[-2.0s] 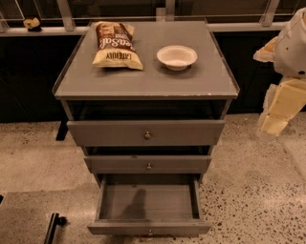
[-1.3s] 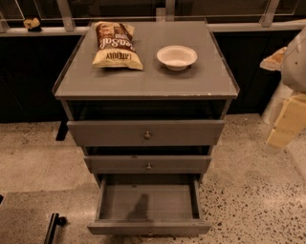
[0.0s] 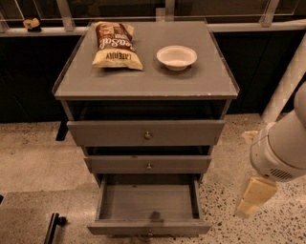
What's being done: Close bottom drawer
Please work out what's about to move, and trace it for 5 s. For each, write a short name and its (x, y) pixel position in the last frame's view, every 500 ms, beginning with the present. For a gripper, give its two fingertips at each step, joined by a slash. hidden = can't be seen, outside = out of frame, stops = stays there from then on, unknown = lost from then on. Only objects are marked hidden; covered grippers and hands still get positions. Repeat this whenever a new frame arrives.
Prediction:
robot gripper with yellow fingers: (243, 135)/(240, 214) (242, 144)/(234, 221) (244, 165)/(234, 234) (247, 189)/(235, 242) (245, 208)/(234, 242) (243, 216)/(232, 242) (239, 223)/(229, 242) (238, 225)/(228, 242) (236, 232)/(227, 242) (234, 239)/(225, 242) outside

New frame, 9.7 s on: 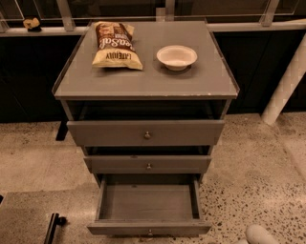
robot gripper with yellow fingers: outside (200, 241)/(196, 242) (196, 240)/(192, 242) (192, 236)/(187, 242) (192, 226)/(187, 242) (193, 225)/(187, 242) (195, 226)/(187, 242) (195, 229)/(185, 242) (189, 234)/(177, 242) (183, 236)/(170, 242) (178, 231)/(164, 242)

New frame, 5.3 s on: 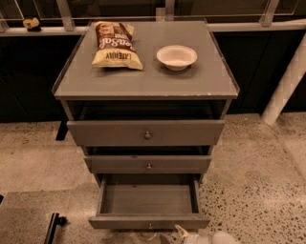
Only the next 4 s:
gray wooden drawer with knob: (150, 200) (150, 200) (150, 200) (150, 200) (150, 196) (150, 190) (149, 184) (149, 177) (149, 177)
robot gripper with yellow fingers: (176, 225)/(161, 242) (177, 221)/(161, 242) (177, 224)/(161, 242) (175, 225)/(158, 242) (173, 220)/(155, 242) (171, 213)/(152, 242) (169, 206)/(148, 239) (166, 197)/(145, 228) (165, 195)/(143, 224)

